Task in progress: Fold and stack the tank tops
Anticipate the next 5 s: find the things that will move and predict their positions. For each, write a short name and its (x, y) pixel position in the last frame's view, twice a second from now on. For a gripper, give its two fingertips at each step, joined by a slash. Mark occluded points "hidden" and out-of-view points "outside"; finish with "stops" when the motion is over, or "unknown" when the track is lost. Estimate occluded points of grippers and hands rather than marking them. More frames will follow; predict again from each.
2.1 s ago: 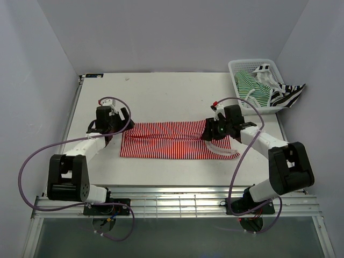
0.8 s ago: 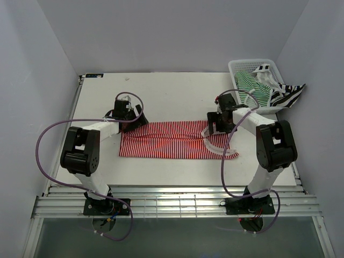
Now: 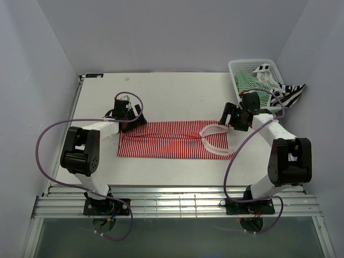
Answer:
robot's left gripper: (132, 128)/(146, 122) (132, 128)/(146, 122) (132, 128)/(146, 122) (132, 128)/(146, 122) (132, 128)/(146, 122) (132, 128)/(146, 122) (131, 128)/(145, 122) (128, 147)/(140, 136) (144, 166)/(157, 154) (143, 158)/(157, 147) (137, 154)/(153, 146)
robot's right gripper: (219, 124)/(234, 128) (216, 123)/(230, 130) (222, 128)/(225, 130) (227, 126)/(227, 126) (226, 133)/(229, 134) (219, 125)/(232, 129) (210, 126)/(224, 129) (192, 101)/(204, 102) (174, 93)/(184, 95) (176, 87)/(188, 88) (173, 130)/(187, 128)

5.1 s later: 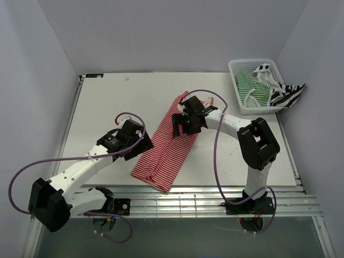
red and white striped tank top: (173, 142) (177, 129) (180, 124) (180, 124) (179, 126) (178, 128) (178, 127) (180, 117) (181, 113) (181, 111) (181, 110)
robot's left gripper: (137, 154)/(152, 146) (137, 157)/(153, 150) (145, 163)/(160, 158) (146, 163)/(159, 158) (153, 159)/(154, 159) (151, 164)/(151, 164) (154, 158)/(154, 158) (161, 131)/(161, 131) (162, 111)/(162, 111) (166, 108)/(166, 108) (167, 107)/(167, 107)
robot's right gripper: (174, 136)/(188, 134) (176, 121)/(189, 119) (186, 120)/(198, 116) (186, 165)/(199, 165) (178, 164)/(189, 166) (187, 170)/(187, 170) (188, 168)/(188, 168) (191, 141)/(191, 141) (196, 122)/(196, 122) (196, 114)/(196, 114) (197, 110)/(197, 110)

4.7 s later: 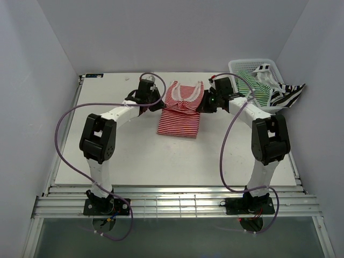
red and white striped tank top: (181, 111) (181, 110) (181, 110) (181, 110) (181, 110) (181, 110) (181, 111) (181, 116) (181, 121) (177, 130) (175, 131)
robot's left gripper: (166, 106)/(166, 106) (168, 108)/(168, 108) (163, 106)/(175, 102) (157, 118)/(170, 114) (152, 122)/(166, 118) (153, 129)/(167, 125) (160, 131)/(162, 130) (162, 131)/(162, 131) (160, 137)/(160, 137) (158, 139)/(158, 139) (156, 129)/(156, 129)
robot's right gripper: (197, 111)/(197, 111) (197, 111)/(197, 111) (192, 107)/(204, 110) (180, 114)/(191, 115) (173, 96)/(184, 97) (194, 106)/(208, 107) (191, 133)/(204, 136) (194, 136)/(197, 136) (196, 143)/(196, 143) (199, 148)/(200, 148) (196, 135)/(196, 135)

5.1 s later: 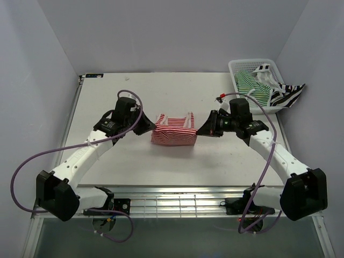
red and white striped tank top: (174, 131) (174, 127) (174, 125) (173, 122) stops
robot's left gripper: (156, 126)/(156, 126) (154, 115)/(154, 115) (155, 109)/(155, 109) (156, 109)/(156, 109) (146, 110)/(159, 101) (156, 116)/(169, 108) (155, 131)/(168, 123) (154, 120)/(166, 113) (157, 112)/(169, 105) (157, 112)/(168, 106) (152, 105)/(165, 100)
robot's right gripper: (196, 133)/(196, 133) (195, 119)/(195, 119) (193, 111)/(193, 111) (192, 109)/(192, 109) (187, 103)/(195, 108) (178, 108)/(187, 111) (172, 106)/(181, 111) (176, 103)/(185, 107) (178, 126)/(186, 131) (179, 130)/(187, 135) (184, 123)/(194, 125)

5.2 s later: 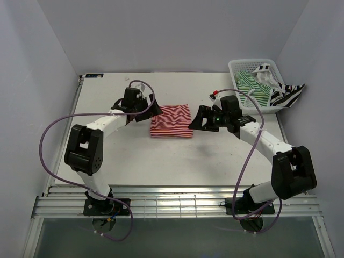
red and white striped tank top: (171, 121) (168, 120) (151, 111) (122, 93) (112, 89) (108, 88) stops
green and white striped tank top: (252, 90) (252, 90) (252, 90) (252, 90) (252, 90) (252, 90) (252, 90) (252, 90) (236, 94) (207, 101) (192, 130)
black and white striped tank top: (277, 89) (277, 89) (277, 89) (277, 89) (277, 89) (277, 89) (277, 89) (277, 89) (275, 89) (270, 90) (269, 90)
robot's left gripper: (149, 117)/(162, 113) (152, 125)/(154, 125) (135, 112)/(135, 112) (108, 93)/(108, 93) (98, 89)/(98, 89) (83, 88)/(98, 89) (78, 70)/(93, 65) (103, 101)/(117, 94) (104, 94)/(117, 87) (109, 105)/(120, 97) (130, 134)/(140, 125)
robot's right gripper: (189, 127)/(200, 128) (194, 128)/(207, 129) (201, 118)/(214, 118) (208, 113)/(222, 113) (215, 111)/(229, 113) (227, 99)/(243, 102) (247, 89)/(264, 93) (256, 91)/(256, 91) (266, 48)/(267, 48) (216, 70)/(216, 70) (216, 121)/(232, 122)

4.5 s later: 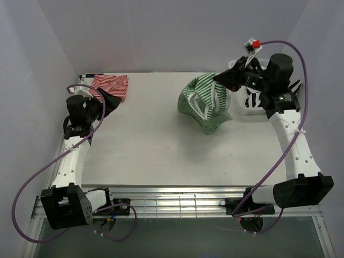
green and white striped tank top: (205, 102) (192, 130) (192, 130) (191, 130) (180, 122) (176, 106) (172, 90) (172, 98) (175, 114) (175, 114) (173, 127)
robot's left gripper: (110, 107)/(121, 98) (131, 136)/(142, 126) (149, 126)/(160, 119) (164, 117)/(164, 117) (150, 100)/(150, 100) (107, 66)/(107, 66) (118, 65)/(118, 65) (118, 73)/(118, 73) (114, 135)/(128, 126) (134, 122)/(146, 113) (137, 139)/(149, 130)
robot's right gripper: (214, 76)/(214, 76) (216, 123)/(231, 124) (209, 151)/(224, 152) (208, 149)/(219, 151) (222, 129)/(222, 129) (250, 88)/(250, 88) (233, 78)/(233, 78) (240, 86)/(240, 86) (221, 142)/(236, 145) (201, 122)/(215, 123) (195, 146)/(209, 145)

